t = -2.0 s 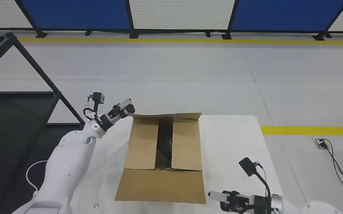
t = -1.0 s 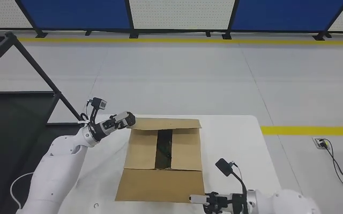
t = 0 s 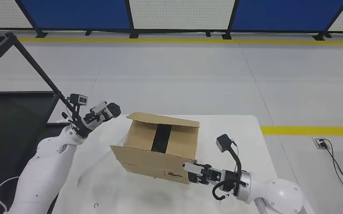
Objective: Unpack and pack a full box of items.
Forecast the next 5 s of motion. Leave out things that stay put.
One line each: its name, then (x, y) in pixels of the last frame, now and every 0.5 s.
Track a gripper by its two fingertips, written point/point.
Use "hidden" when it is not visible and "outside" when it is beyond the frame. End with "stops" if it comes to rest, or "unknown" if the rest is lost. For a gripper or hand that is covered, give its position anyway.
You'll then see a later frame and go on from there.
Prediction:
brown cardboard box: (159, 148) (159, 148) (159, 148) (159, 148) (159, 148) (159, 148) (160, 149) (163, 150) (166, 151) stops
robot's left gripper: (119, 107)/(104, 103) (125, 109)/(121, 104) (133, 114)/(131, 110) (130, 118)/(128, 113) (128, 118)/(125, 113) (120, 118)/(119, 111) (128, 127)/(131, 122) (132, 130)/(136, 126) (135, 134)/(138, 131) (121, 119)/(118, 113) (122, 120)/(118, 113)
robot's right gripper: (184, 166)/(190, 172) (183, 161)/(188, 167) (187, 158)/(192, 165) (182, 143)/(190, 151) (179, 130)/(190, 140) (183, 126)/(191, 139) (183, 127)/(191, 140) (187, 122)/(195, 137) (190, 124)/(198, 140) stops

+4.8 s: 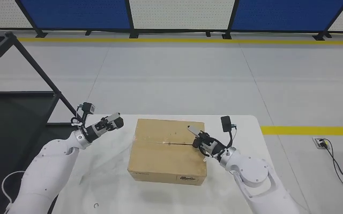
clear tape strip: (106, 162) (106, 162) (106, 162) (106, 161) (107, 161) (108, 161) (108, 160) (109, 160) (110, 155) (112, 146) (114, 138)
robot's left gripper: (122, 120)/(118, 113) (123, 121)/(119, 115) (119, 126)/(111, 121) (120, 126)/(111, 121) (113, 148)/(97, 145) (112, 164)/(97, 160) (113, 171)/(100, 161) (113, 174)/(101, 158) (105, 165)/(88, 152) (95, 153)/(73, 143) (93, 135)/(72, 125)

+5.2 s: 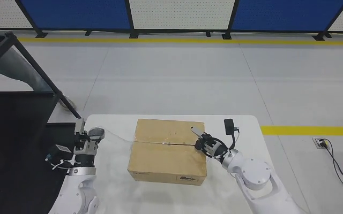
clear tape strip: (114, 135) (122, 132) (130, 130) (137, 124) (145, 119) (155, 121) (162, 128) (164, 135) (164, 137) stops
robot's left gripper: (99, 130)/(78, 118) (111, 121)/(93, 108) (128, 120)/(117, 107) (146, 119)/(141, 106) (159, 121)/(159, 107) (170, 123)/(174, 110) (176, 124)/(183, 111) (177, 125)/(183, 112) (149, 122)/(146, 110) (128, 137)/(120, 122) (138, 140)/(135, 117)

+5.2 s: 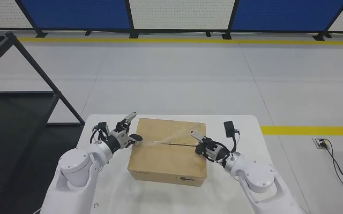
robot's left gripper: (139, 138)/(134, 112) (143, 141)/(141, 115) (143, 141)/(139, 115) (143, 141)/(139, 116) (143, 141)/(138, 115) (143, 142)/(138, 117) (144, 141)/(138, 116) (144, 141)/(138, 116) stops
robot's right gripper: (192, 132)/(199, 148) (191, 132)/(199, 147) (188, 124)/(198, 140) (181, 119)/(190, 136) (169, 106)/(182, 126) (166, 101)/(178, 122) (167, 102)/(183, 123) (168, 110)/(186, 130) (171, 120)/(188, 138) (175, 108)/(189, 128) (174, 119)/(189, 138)

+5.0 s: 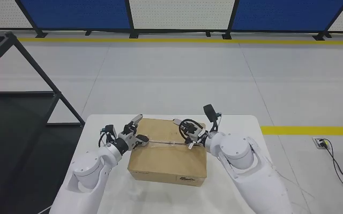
robot's left gripper: (145, 139)/(140, 114) (146, 137)/(141, 112) (148, 140)/(143, 115) (148, 139)/(142, 114) (147, 139)/(140, 114) (146, 138)/(140, 113) (146, 138)/(140, 113) (146, 137)/(140, 112) (146, 137)/(141, 112) (147, 138)/(142, 113) (134, 132)/(119, 109)
robot's right gripper: (174, 119)/(189, 138) (180, 122)/(194, 142) (179, 121)/(189, 142) (164, 125)/(174, 143) (161, 125)/(172, 143) (170, 132)/(173, 137) (182, 137)/(182, 137) (197, 137)/(197, 138) (207, 138)/(207, 138) (209, 140)/(209, 140) (189, 139)/(189, 139)

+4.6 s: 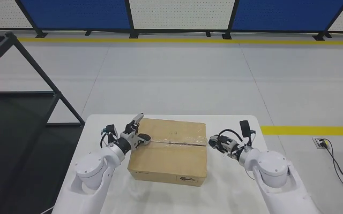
robot's left gripper: (147, 138)/(141, 112) (131, 132)/(114, 110) (128, 138)/(109, 117) (136, 136)/(119, 115) (109, 141)/(81, 126) (105, 142)/(78, 128) (104, 146)/(76, 133) stops
robot's right gripper: (210, 137)/(210, 137) (185, 139)/(186, 140) (179, 140)/(180, 140) (180, 141)/(180, 141) (159, 135)/(159, 136) (146, 142)/(146, 142) (134, 140)/(134, 140) (141, 140)/(141, 140) (153, 139)/(153, 139) (175, 139)/(175, 139) (194, 138)/(194, 138)

